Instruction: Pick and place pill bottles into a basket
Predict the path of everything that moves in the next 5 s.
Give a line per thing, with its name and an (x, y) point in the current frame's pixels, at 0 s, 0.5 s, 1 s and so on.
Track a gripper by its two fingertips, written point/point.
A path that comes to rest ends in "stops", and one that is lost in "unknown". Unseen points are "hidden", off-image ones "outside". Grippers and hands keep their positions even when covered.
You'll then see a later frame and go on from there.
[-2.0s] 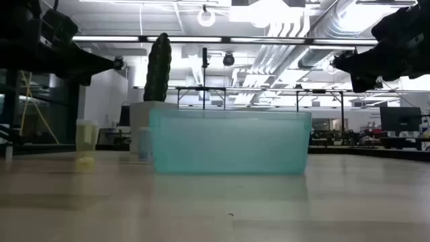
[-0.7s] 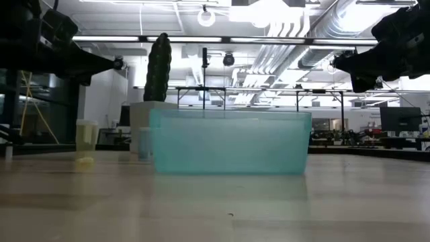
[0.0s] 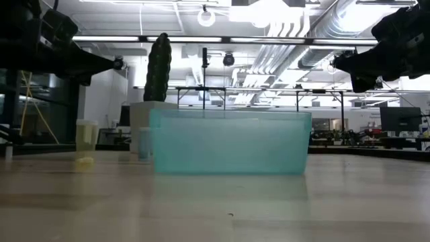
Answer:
robot's left gripper: (114, 67)/(113, 65) (114, 67)/(113, 65) (114, 67)/(113, 65) (114, 68)/(113, 64) (118, 45)/(116, 34) (119, 47)/(114, 26) (118, 45)/(115, 26) (119, 50)/(116, 32) stops
robot's right gripper: (337, 67)/(337, 67) (337, 67)/(337, 67) (333, 68)/(333, 68) (327, 57)/(327, 57) (328, 34)/(327, 43) (306, 44)/(313, 54) (288, 58)/(300, 66) (286, 92)/(302, 97) (288, 123)/(304, 124) (289, 138)/(305, 138) (290, 139)/(307, 139)

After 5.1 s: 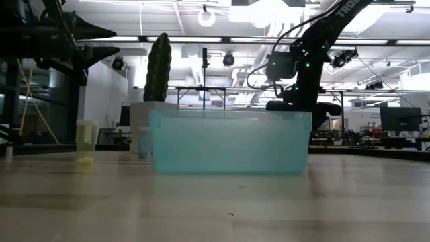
white pill bottle: hidden hidden hidden hidden (282, 120) (257, 98) (242, 100) (243, 130) hidden hidden hidden
robot's right gripper: (290, 139)/(306, 139) (294, 140)/(305, 139) (295, 140)/(305, 139) (295, 136)/(305, 137) (275, 112)/(284, 114) (252, 88)/(261, 91) (234, 91)/(244, 95) (235, 124)/(245, 124) (230, 128)/(243, 129) (216, 110)/(231, 114) (215, 90)/(230, 94)

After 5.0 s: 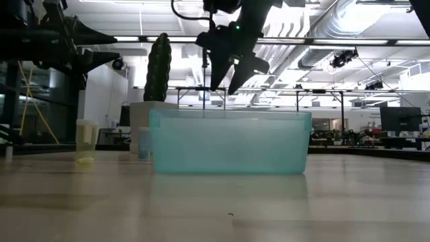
robot's right gripper: (215, 90)/(230, 94) (200, 88)/(217, 94) (202, 123)/(220, 127) (200, 129)/(218, 132) (201, 136)/(219, 138) (203, 136)/(214, 137) (206, 137)/(216, 138) (209, 133)/(218, 134) (204, 103)/(213, 106) (199, 88)/(209, 91) (193, 114)/(205, 115)

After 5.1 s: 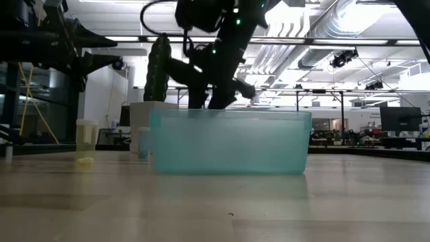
robot's right gripper: (193, 119)/(206, 120) (187, 122)/(202, 124) (186, 121)/(202, 123) (184, 69)/(197, 76) (197, 13)/(201, 28) (206, 32)/(210, 52) outside/(317, 20) outside/(427, 60) outside outside outside

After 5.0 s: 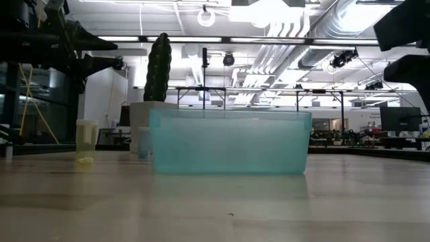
white pill bottle: hidden hidden hidden hidden hidden (265, 61) (244, 70) (248, 111) hidden hidden hidden
robot's right gripper: outside outside outside outside (336, 66)/(330, 77) (262, 49)/(262, 58) (241, 52)/(241, 57) (252, 107)/(251, 110) (256, 124)/(255, 127) (256, 121)/(253, 126) (231, 21)/(231, 36)

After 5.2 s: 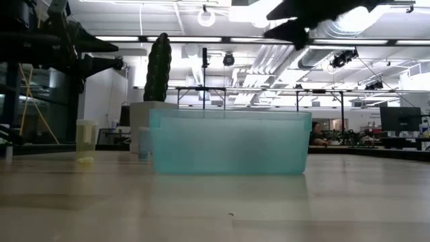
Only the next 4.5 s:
robot's left gripper: (118, 64)/(118, 48) (118, 63)/(118, 49) (118, 53)/(115, 37) (136, 31)/(135, 16) (110, 14)/outside (5, 1)/outside outside outside outside outside
robot's right gripper: (265, 19)/(263, 35) (317, 42)/(312, 53) (321, 53)/(320, 55) (321, 62)/(321, 62) (323, 64)/(322, 64) (323, 67)/(323, 68) (324, 70)/(324, 70) (325, 74)/(325, 74) stops

